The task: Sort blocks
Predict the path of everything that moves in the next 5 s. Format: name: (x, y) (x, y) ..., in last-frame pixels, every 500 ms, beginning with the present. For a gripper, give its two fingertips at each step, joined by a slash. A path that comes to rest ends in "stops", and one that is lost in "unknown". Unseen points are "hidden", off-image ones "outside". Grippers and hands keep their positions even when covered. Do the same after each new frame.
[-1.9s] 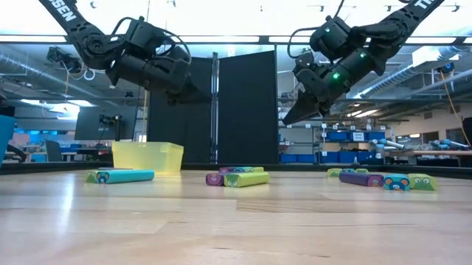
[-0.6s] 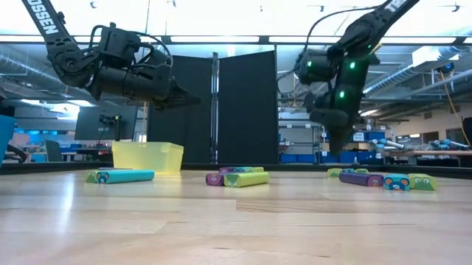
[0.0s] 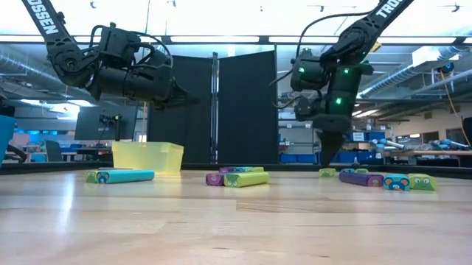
robot's right gripper: (324, 167)/(324, 167) (294, 143)/(298, 144) (303, 148)/(314, 148) (315, 157)/(328, 157) (322, 173)/(336, 171) (320, 178)/(327, 177) (312, 113)/(317, 115) outside outside outside outside

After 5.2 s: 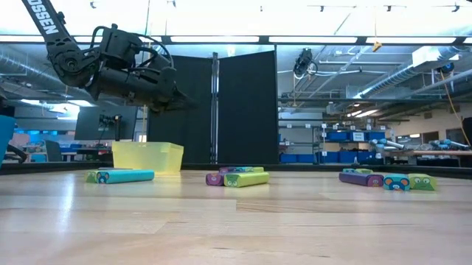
purple block: (361, 179) (361, 179) (361, 179) (361, 179) (361, 179) (363, 179) (362, 175) (303, 154) (249, 116) (241, 82) (233, 47)
teal block: (396, 182) (396, 182) (396, 182) (396, 182) (396, 182) (402, 182) (425, 183) stops
lime green block: (419, 182) (419, 182) (419, 182) (419, 182) (419, 182) (425, 182) (450, 183) stops
robot's left gripper: (197, 105)/(198, 105) (197, 105)/(198, 105) (197, 109)/(198, 108) (198, 123)/(198, 123) (201, 118)/(201, 117) (200, 119)/(201, 118) (199, 121)/(200, 120) (203, 117)/(203, 116) (215, 94)/(214, 93) (224, 75)/(222, 66) (236, 42)/(230, 26)
robot's right gripper: outside outside (364, 123)/(378, 127) (336, 156)/(358, 158) (338, 170)/(358, 170) (341, 177)/(359, 178) (343, 180)/(351, 181) (273, 144)/(276, 149) (228, 90)/(228, 97) (224, 26)/(225, 32) (221, 13)/(222, 19)

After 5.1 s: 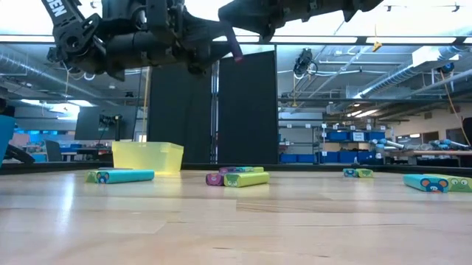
purple block: (232, 40) (231, 35) (226, 46) (121, 39) hidden hidden hidden hidden hidden hidden hidden
robot's left gripper: (236, 42)/(231, 26) (239, 29)/(234, 16) (235, 42)/(233, 36) (170, 47)/(160, 40) (11, 62)/outside outside outside outside (26, 98)/(22, 97) (137, 92)/(137, 92) (178, 84)/(178, 84)
robot's right gripper: (221, 12)/(222, 18) (220, 7)/(221, 13) (228, 19)/(230, 27) (265, 24)/(267, 28) (259, 49)/(259, 49) (259, 54)/(259, 54) (260, 56)/(260, 56) (261, 58)/(262, 58) (266, 62)/(266, 63) (253, 76)/(253, 76) (241, 105)/(242, 105)

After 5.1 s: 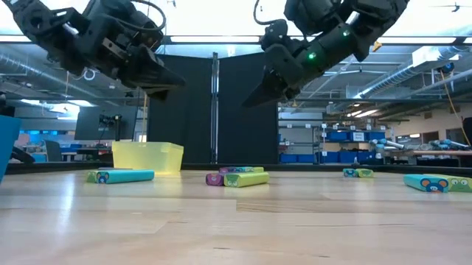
teal block: (125, 176) (125, 176) (125, 176) (125, 176) (125, 176) (125, 176) (125, 176) (126, 176) (132, 176) (160, 175) (165, 174)
robot's left gripper: (182, 82)/(182, 82) (184, 81)/(184, 81) (181, 99)/(181, 99) (150, 114)/(150, 114) (134, 163)/(134, 163) (146, 164)/(146, 164) (184, 134)/(184, 134) (137, 141)/(137, 141) (136, 172)/(136, 172) (171, 165)/(170, 165) (176, 144)/(178, 143)
robot's right gripper: (244, 105)/(245, 106) (263, 122)/(263, 122) (273, 112)/(273, 113) stops

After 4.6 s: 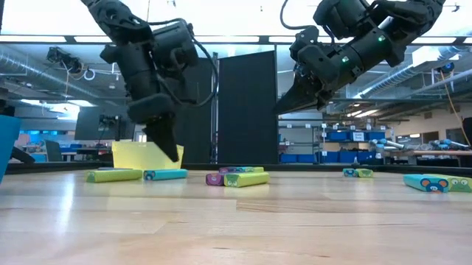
teal block: (165, 174) (165, 174) (165, 174) (167, 173) (177, 154) (178, 125) (163, 148) (153, 167) stops
robot's left gripper: (175, 160)/(175, 160) (172, 146)/(176, 144) (163, 161)/(173, 160) (162, 180)/(170, 183) (191, 153)/(192, 154) (176, 116)/(180, 116) (156, 141)/(160, 142) (157, 155)/(161, 156) (158, 150)/(167, 152) (182, 119)/(188, 118) (183, 115)/(187, 113)
robot's right gripper: (273, 112)/(274, 112) (274, 113)/(274, 113) (274, 112)/(274, 113) (274, 112)/(274, 113) (288, 95)/(289, 95) (296, 98)/(296, 99) (293, 99)/(294, 99) (292, 101)/(292, 102) (291, 101)/(292, 101) (277, 118)/(280, 119) (259, 148)/(259, 147)

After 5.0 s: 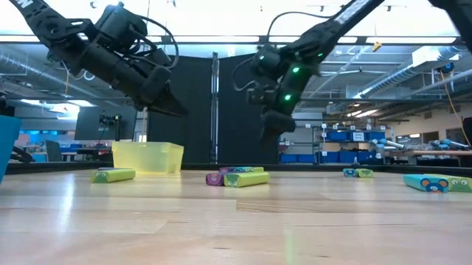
lime green block: (252, 171) (252, 171) (252, 171) (269, 171) (273, 171) (275, 172) (276, 172) (276, 172) (280, 167) (294, 102) (400, 51)
robot's left gripper: (183, 115)/(187, 113) (185, 112)/(189, 110) (186, 110)/(190, 109) (186, 110)/(190, 109) (186, 110)/(190, 109) (186, 110)/(190, 109) (187, 110)/(190, 108) (187, 110)/(190, 108) (188, 109)/(191, 106) (192, 100)/(196, 97) (195, 93)/(199, 89)
robot's right gripper: (259, 148)/(259, 147) (259, 162)/(259, 162) (257, 165)/(257, 165) (276, 170)/(276, 170) (275, 147)/(275, 146) (278, 165)/(273, 162) (276, 165)/(270, 162) (280, 180)/(274, 178) (279, 167)/(275, 166) (292, 99)/(294, 102) (398, 52)/(404, 58)

